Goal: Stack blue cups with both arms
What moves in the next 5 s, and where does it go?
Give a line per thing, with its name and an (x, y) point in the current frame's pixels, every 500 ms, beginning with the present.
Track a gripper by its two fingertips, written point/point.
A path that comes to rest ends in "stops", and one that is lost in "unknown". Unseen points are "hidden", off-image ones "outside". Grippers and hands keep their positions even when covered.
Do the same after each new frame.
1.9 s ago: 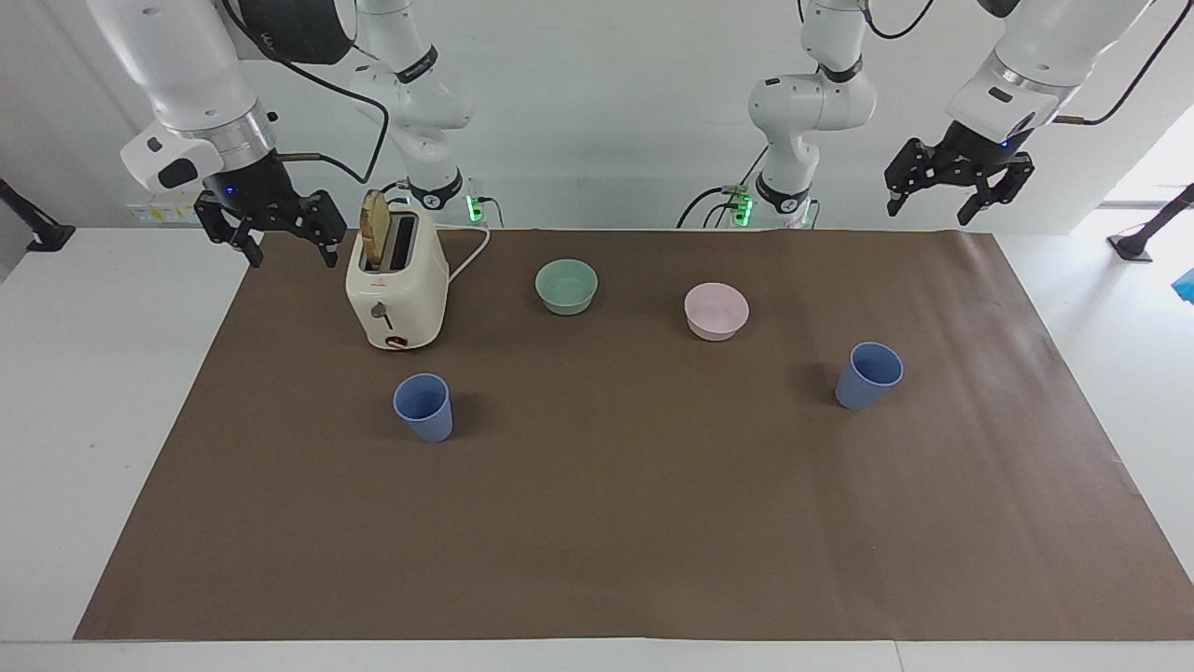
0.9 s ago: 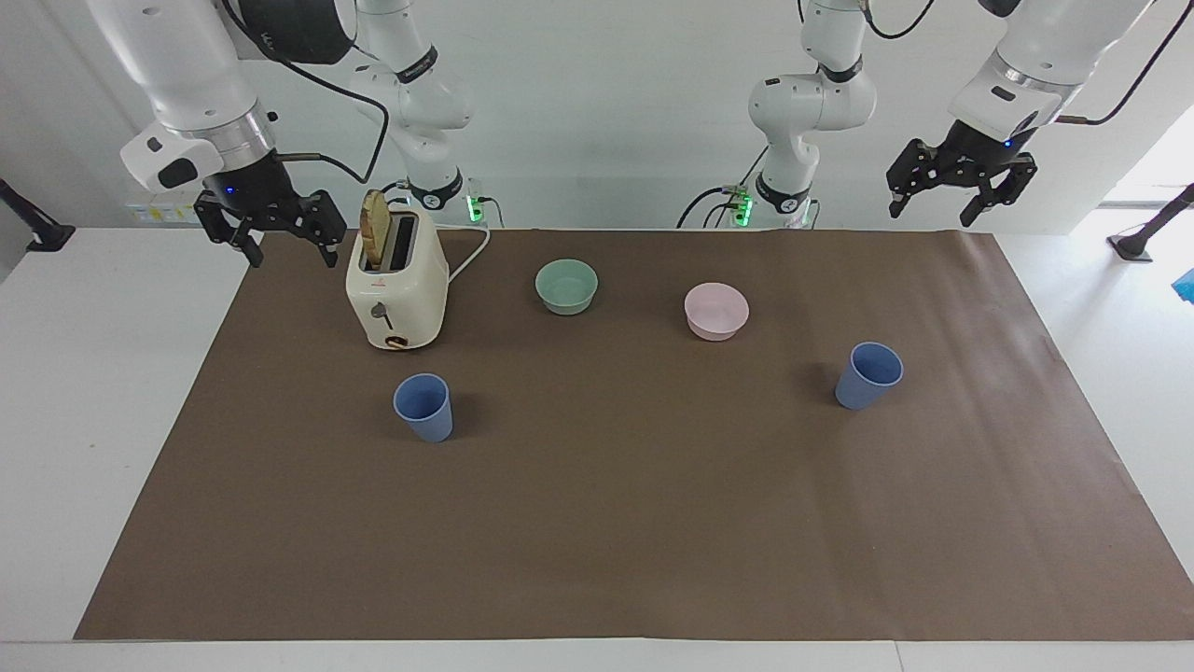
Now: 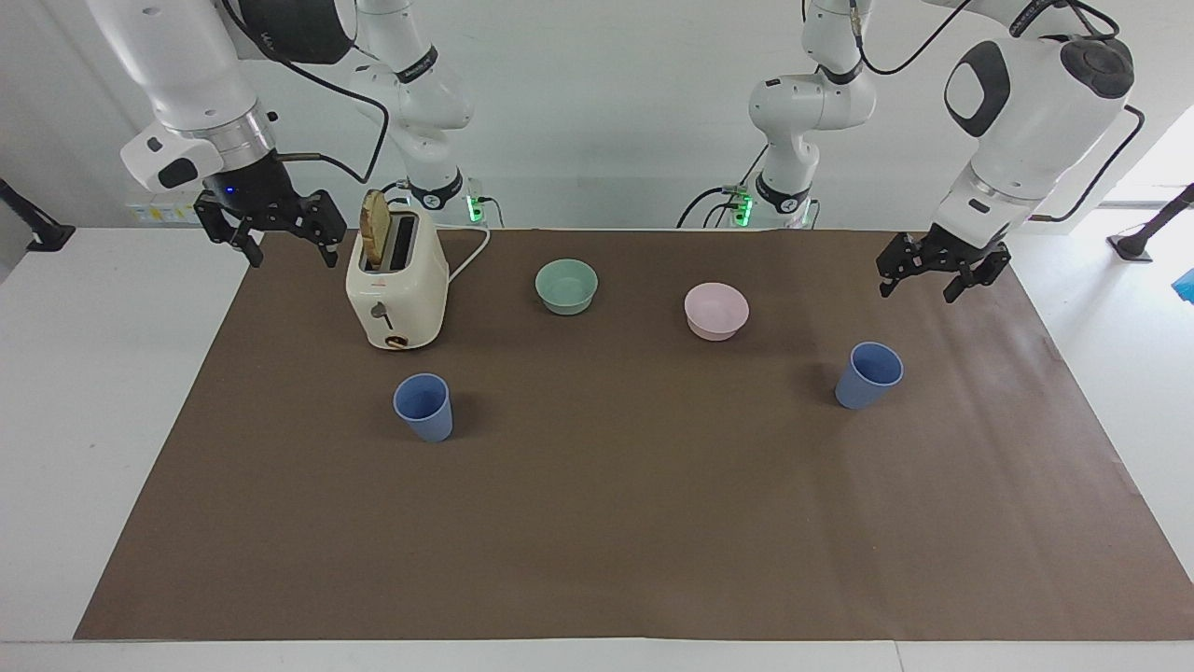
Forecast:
blue cup: (868, 375) (868, 375) (868, 375) (868, 375) (881, 382) (856, 370) (764, 359) (675, 363) (648, 381) stops
robot's left gripper: (888, 293)/(948, 297) (890, 339)/(943, 339) (885, 370)/(932, 365) (892, 377)/(908, 375) (906, 379)/(908, 379) (895, 358)/(897, 358) (782, 338)/(784, 338) (700, 353)/(703, 352) (667, 375)/(669, 375) (664, 381)/(669, 380) (664, 383)/(709, 376)
robot's right gripper: (261, 263)/(330, 263) (261, 263)/(330, 263) (261, 263)/(330, 263) (261, 263)/(330, 263) (261, 263)/(330, 263) (261, 263)/(330, 263) (261, 263)/(330, 263) (261, 263)/(330, 263) (261, 263)/(330, 263) (261, 266)/(330, 266) (273, 301)/(340, 300)

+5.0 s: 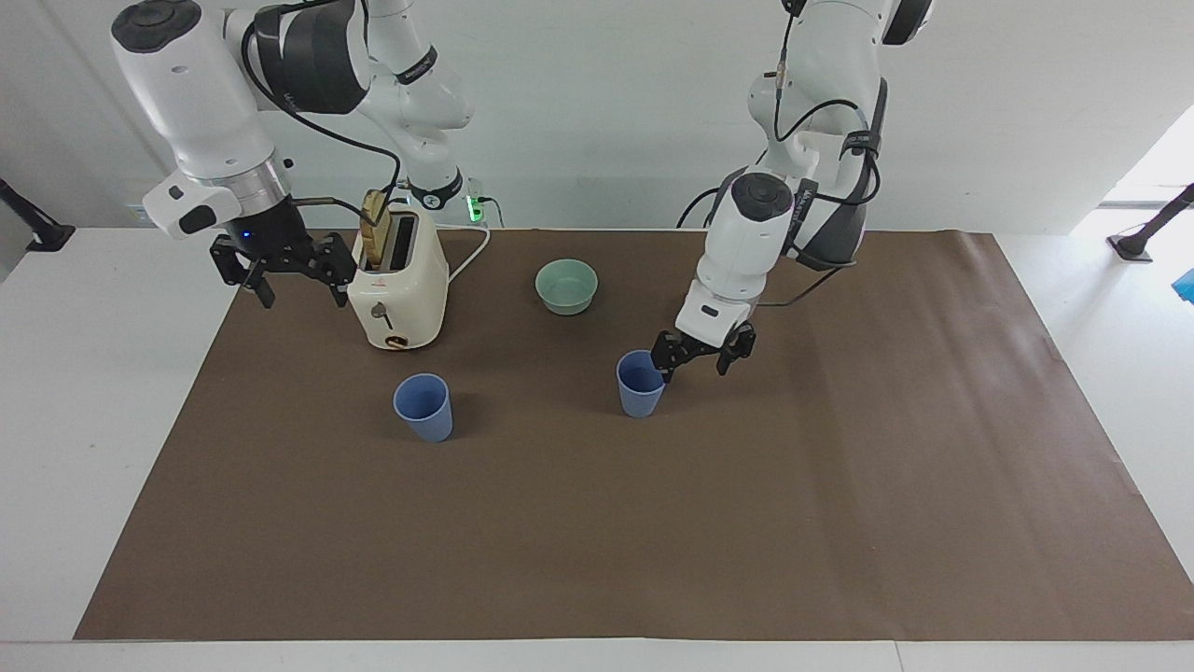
blue cup: (424, 407) (424, 407) (424, 407) (423, 407) (420, 409) (423, 410) (482, 387) (575, 356) (630, 329) (653, 331) (647, 343)
robot's left gripper: (668, 382)/(717, 375) (748, 352)/(804, 349) (799, 321)/(858, 318) (835, 293)/(897, 290) (889, 269)/(955, 267) (883, 252)/(947, 249) (884, 248)/(945, 246) (890, 248)/(951, 245) (902, 237)/(965, 234) (911, 228)/(975, 225) (912, 228)/(975, 225)
robot's right gripper: (273, 303)/(341, 303) (318, 384)/(380, 379) (358, 413)/(414, 406) (366, 412)/(415, 405) (392, 412)/(397, 411) (396, 410)/(400, 410) (455, 383)/(458, 383) (545, 350)/(549, 350) (601, 323)/(605, 323) (627, 328)/(630, 328) (620, 337)/(623, 337)

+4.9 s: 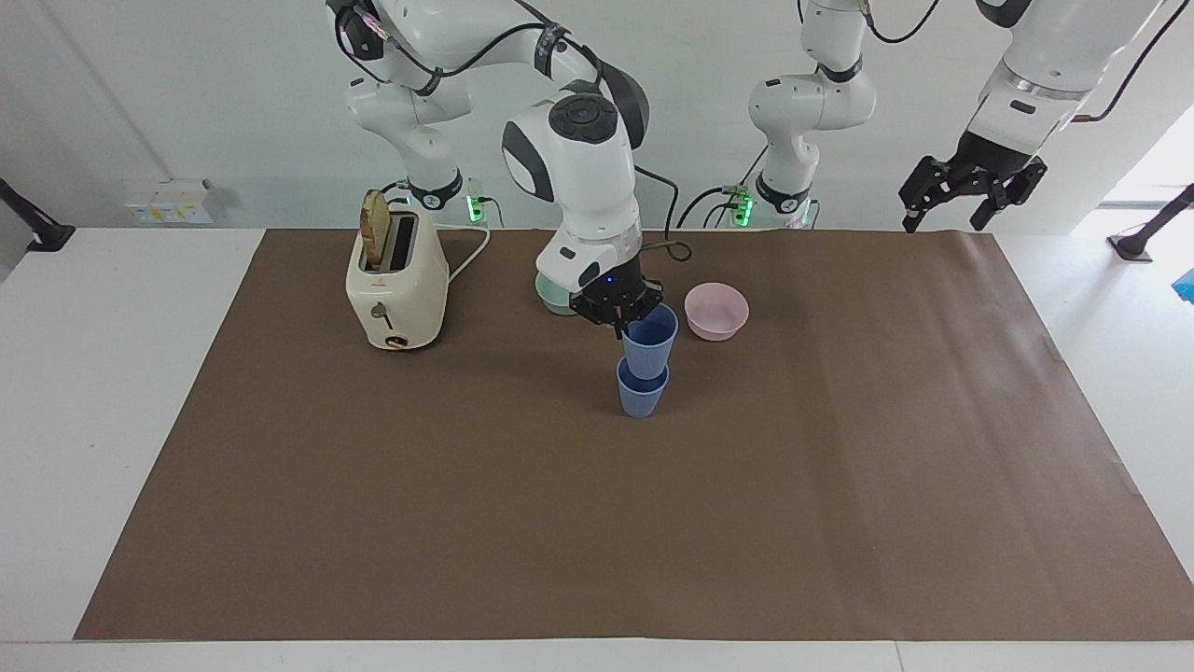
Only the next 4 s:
blue cup: (647, 342) (647, 348) (644, 358) (645, 375) stops
robot's right gripper: (621, 336)/(625, 336) (621, 345)/(625, 345) (618, 351)/(621, 351) (607, 352)/(630, 350) (587, 358)/(622, 357) (495, 359)/(554, 362) (393, 342)/(456, 347) (292, 300)/(360, 305) (256, 262)/(326, 269)

